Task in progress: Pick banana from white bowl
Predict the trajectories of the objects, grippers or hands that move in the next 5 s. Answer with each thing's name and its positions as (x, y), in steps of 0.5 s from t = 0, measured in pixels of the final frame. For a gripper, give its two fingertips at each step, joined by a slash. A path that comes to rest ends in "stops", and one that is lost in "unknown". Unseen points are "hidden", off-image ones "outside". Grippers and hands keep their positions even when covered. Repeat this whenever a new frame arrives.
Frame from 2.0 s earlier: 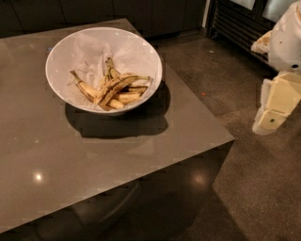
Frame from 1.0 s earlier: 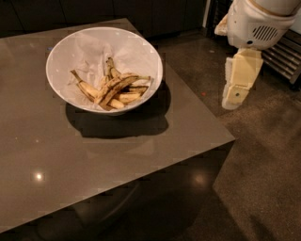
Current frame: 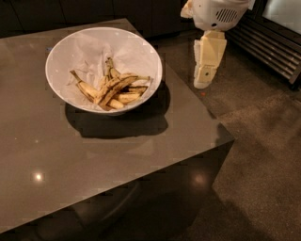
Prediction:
robot gripper: (200, 86)/(182, 15) (190, 81)/(171, 13) (176, 74)/(154, 13) (170, 71)/(147, 11) (162, 68)/(138, 10) (151, 67)/(126, 12) (141, 66)/(116, 16) (147, 71)/(132, 15) (149, 77)/(140, 20) (149, 82)/(142, 24) (144, 81)/(133, 23)

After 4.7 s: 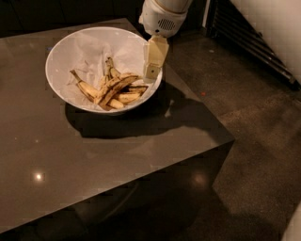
brown-spotted banana: (119, 86) (119, 86) (119, 86) (119, 86) (119, 86) (119, 86) (118, 86) (116, 86) (115, 86) (117, 82) (117, 79)
robot gripper: (149, 81)/(141, 23) (143, 82)/(132, 28) (138, 82)/(128, 42) (135, 84)/(125, 50) (132, 86)/(122, 58) (129, 87)/(120, 64) (126, 87)/(120, 71) (127, 86)/(122, 74) (127, 85)/(123, 75) (129, 79)/(125, 67) (127, 74)/(123, 62)

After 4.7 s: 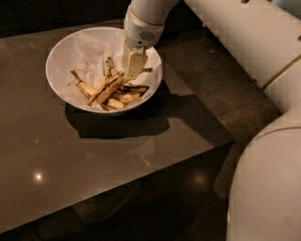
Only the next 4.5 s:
brown-spotted banana: (117, 81) (117, 78) (116, 75) (116, 72) (116, 70) (116, 69) (116, 77) (117, 89) (116, 106) (113, 120)
robot gripper: (129, 79)/(125, 67) (127, 72)/(122, 59) (126, 68)/(121, 55) (127, 65)/(122, 51) (128, 63)/(123, 48) (129, 62)/(124, 46) (129, 69)/(126, 52) (130, 81)/(128, 62) (129, 101)/(130, 79) (127, 118)/(131, 93)

